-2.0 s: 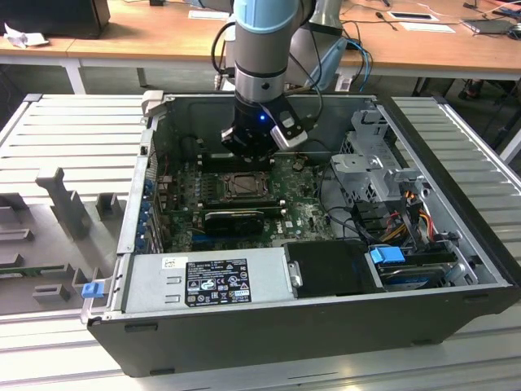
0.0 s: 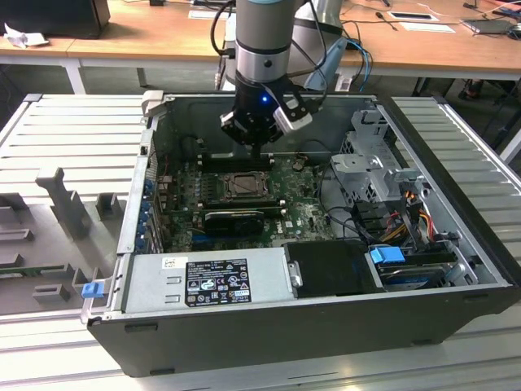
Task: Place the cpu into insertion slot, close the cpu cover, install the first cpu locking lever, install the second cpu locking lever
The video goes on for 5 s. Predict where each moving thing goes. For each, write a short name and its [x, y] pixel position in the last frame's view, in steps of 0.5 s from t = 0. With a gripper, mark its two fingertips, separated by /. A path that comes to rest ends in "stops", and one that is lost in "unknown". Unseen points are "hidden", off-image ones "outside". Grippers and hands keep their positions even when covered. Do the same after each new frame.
gripper: [255, 158]/[255, 158] [256, 155]/[255, 155] [256, 158]/[256, 158] [257, 164]/[257, 164] [258, 170]/[258, 170] [258, 173]/[258, 173] [259, 176]/[258, 176] [259, 182]/[258, 182] [253, 185]/[253, 185] stops

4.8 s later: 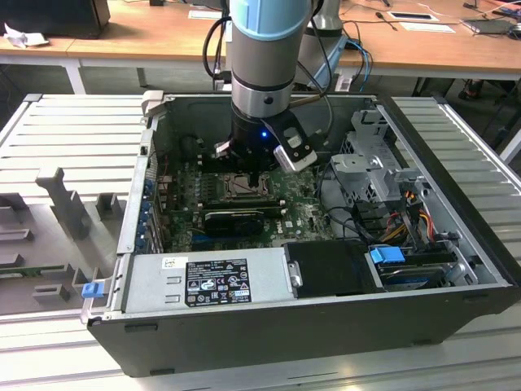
metal cpu locking lever: [243, 187] [243, 187] [243, 187] [243, 188] [243, 191] [242, 192] [242, 194] [242, 195] stops
gripper: [253, 184]/[253, 184] [253, 185]/[253, 185] [253, 185]/[253, 185] [252, 185]/[252, 185] [247, 188]/[246, 188] [237, 190]/[237, 190] [235, 193]/[235, 193] [232, 194]/[232, 194] [230, 195]/[230, 195] [227, 195]/[227, 195] [225, 196]/[224, 196]

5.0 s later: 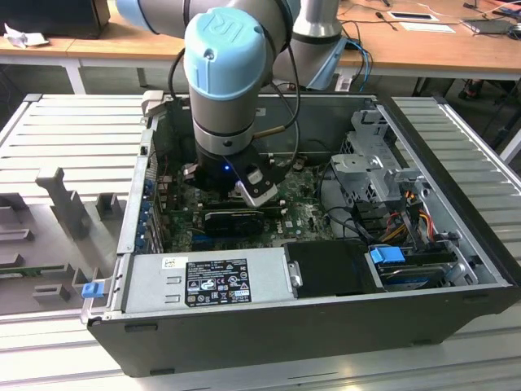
gripper: [225, 196]/[224, 196] [223, 198]/[223, 198] [223, 198]/[222, 198] [223, 199]/[222, 199] [223, 198]/[222, 198] [222, 197]/[222, 197] [222, 194]/[222, 194] [222, 190]/[222, 190] [222, 186]/[222, 186] [222, 185]/[222, 185] [222, 182]/[222, 182]

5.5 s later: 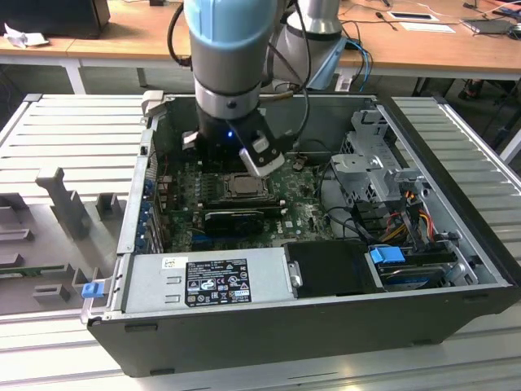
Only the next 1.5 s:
gripper: [225, 171]/[225, 171] [238, 146]/[237, 146] [247, 124]/[247, 123] [248, 122]/[247, 122]

